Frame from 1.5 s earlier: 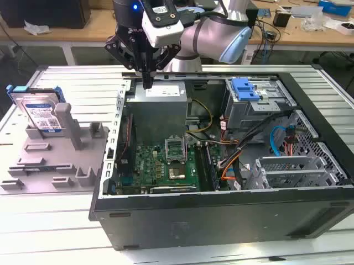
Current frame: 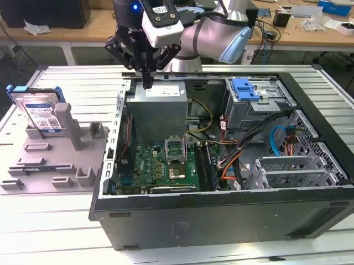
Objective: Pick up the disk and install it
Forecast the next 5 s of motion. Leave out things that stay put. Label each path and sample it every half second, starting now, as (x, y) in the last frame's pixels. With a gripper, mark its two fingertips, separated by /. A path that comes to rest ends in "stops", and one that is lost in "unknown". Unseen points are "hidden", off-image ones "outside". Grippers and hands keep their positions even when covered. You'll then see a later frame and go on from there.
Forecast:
gripper: (147, 87)/(146, 87) (135, 86)/(135, 86) (126, 84)/(125, 84) (118, 83)/(118, 83) (109, 82)/(108, 82) (100, 82)/(100, 82) (93, 81)/(92, 81) (84, 80)/(84, 80) (76, 79)/(76, 79) (68, 78)/(67, 78) (60, 78)/(60, 78)

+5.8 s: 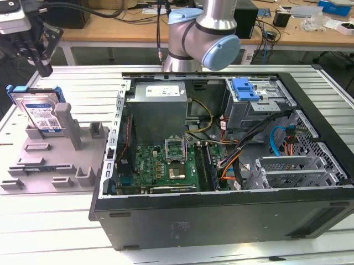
gripper: (46, 76)/(45, 76) (39, 75)/(38, 75) (33, 74)/(33, 74) (28, 73)/(27, 73) (22, 71)/(21, 71) stops

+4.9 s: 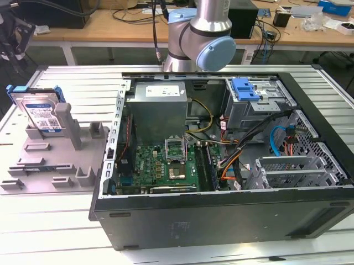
gripper: (20, 71)/(19, 71) (21, 70)/(15, 70) (25, 69)/(8, 70) (26, 69)/(5, 70) (25, 69)/(5, 71) (25, 68)/(4, 72) (24, 68)/(4, 73) stops

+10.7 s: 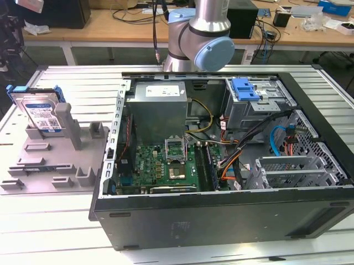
gripper: (18, 72)/(9, 81) (19, 74)/(11, 83) (20, 75)/(11, 85) (21, 76)/(12, 86) (21, 77)/(13, 87) (21, 78)/(13, 88) (21, 80)/(13, 89) (22, 80)/(13, 90) (22, 81)/(13, 91) (22, 83)/(13, 93) (23, 85)/(14, 95)

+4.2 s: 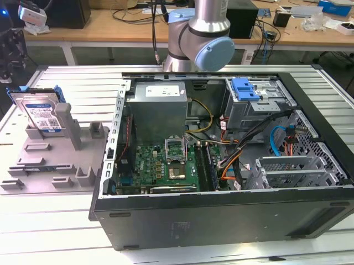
gripper: (22, 82)/(13, 92) (22, 84)/(14, 94) (23, 86)/(15, 95) (24, 87)/(16, 97) (25, 88)/(17, 98) (25, 89)/(17, 99) (26, 90)/(18, 100) (26, 90)/(18, 100) stops

